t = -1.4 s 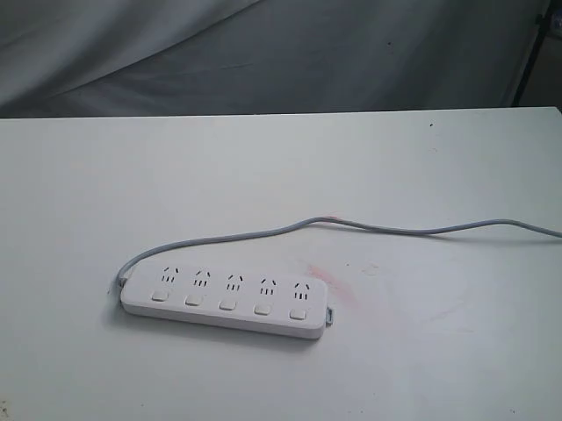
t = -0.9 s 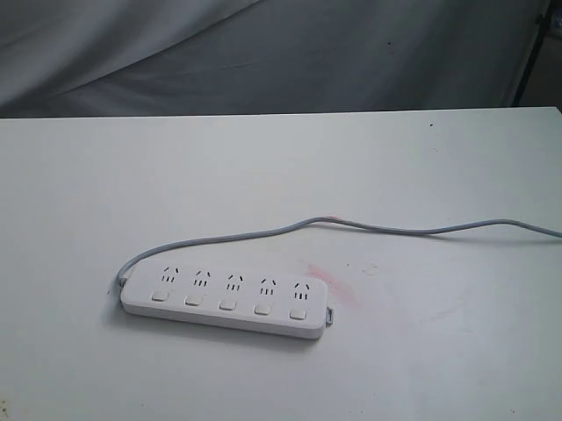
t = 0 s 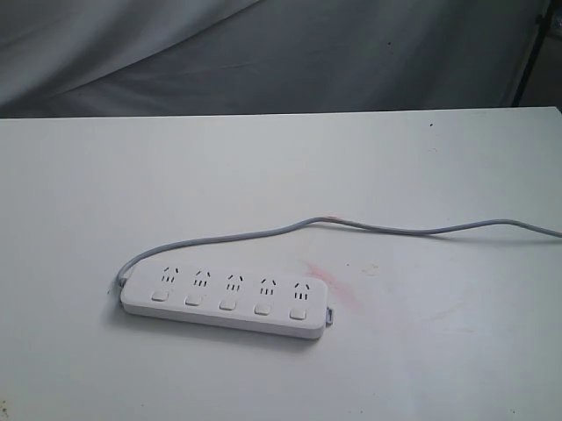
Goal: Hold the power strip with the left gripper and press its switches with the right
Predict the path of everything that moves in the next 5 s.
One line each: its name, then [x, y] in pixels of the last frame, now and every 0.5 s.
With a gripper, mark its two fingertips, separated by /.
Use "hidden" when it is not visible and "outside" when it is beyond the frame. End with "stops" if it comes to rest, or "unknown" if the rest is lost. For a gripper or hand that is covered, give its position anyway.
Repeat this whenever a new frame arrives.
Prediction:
left gripper: outside outside outside [92, 220]/[91, 229] [117, 220]/[111, 256] [141, 219]/[130, 284] [151, 228]/[138, 302] [152, 242]/[138, 313] [158, 253]/[142, 323] [162, 256]/[146, 324] [159, 256]/[148, 315]

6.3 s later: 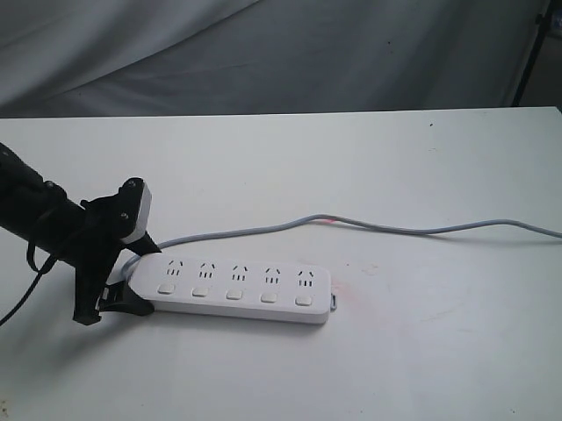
right gripper: outside outside outside outside outside [488, 134]/[487, 142] [340, 189]/[340, 196] [191, 245]/[192, 249] [177, 257]/[178, 261] [174, 251]/[174, 255] [155, 260]/[156, 264]

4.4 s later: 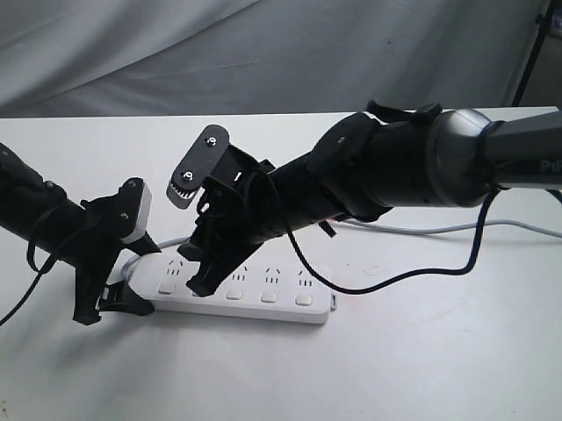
right gripper: [177, 248]/[178, 253] [158, 261]/[159, 266] [150, 268]/[151, 273] [146, 275]/[147, 279] [148, 277]/[148, 282] [153, 282]/[154, 286] [155, 283]/[155, 288] [156, 284]/[157, 288] [153, 285]/[154, 289] stops

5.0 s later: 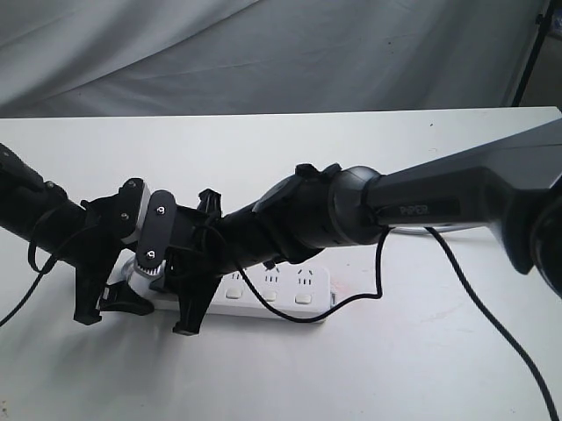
right gripper: [149, 285]/[150, 289] [162, 272]/[162, 276] [181, 266]/[182, 270] [185, 278]/[186, 282] [188, 284]/[189, 289] [189, 285]/[189, 290] [195, 282]/[195, 287] [215, 270]/[216, 275] [220, 282]/[221, 287] stops

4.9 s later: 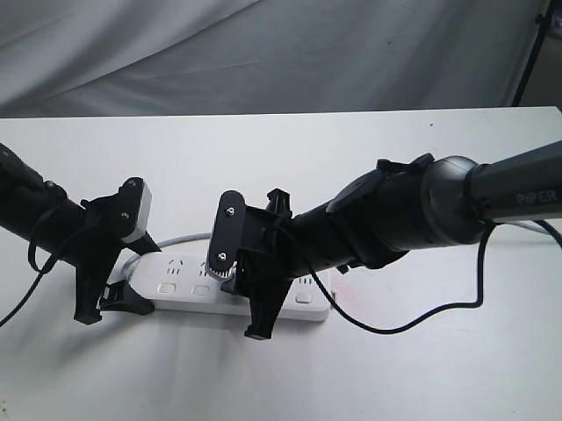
right gripper: [220, 286]/[221, 290] [221, 277]/[222, 281] [221, 268]/[222, 272] [249, 278]/[250, 283] [257, 282]/[258, 287] [259, 285]/[260, 290] [258, 286]/[259, 290] [259, 287]/[260, 291] [259, 284]/[260, 289] [294, 270]/[295, 275] [294, 282]/[295, 286]

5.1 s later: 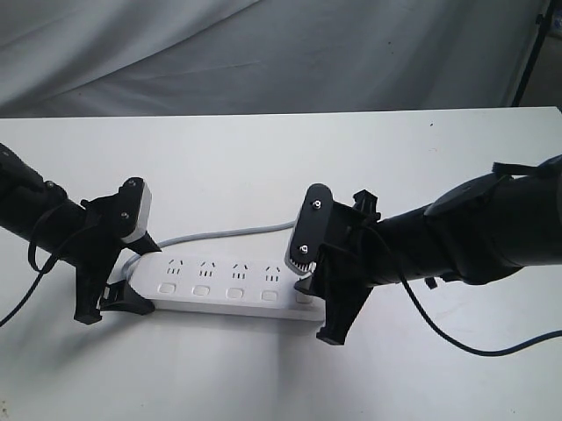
right gripper: [294, 284]/[295, 289] [294, 287]/[295, 291] [292, 290]/[293, 294] [289, 291]/[290, 295] [289, 282]/[290, 286] [313, 240]/[313, 245] [368, 175]/[366, 181] [423, 110]/[418, 118] outside outside outside

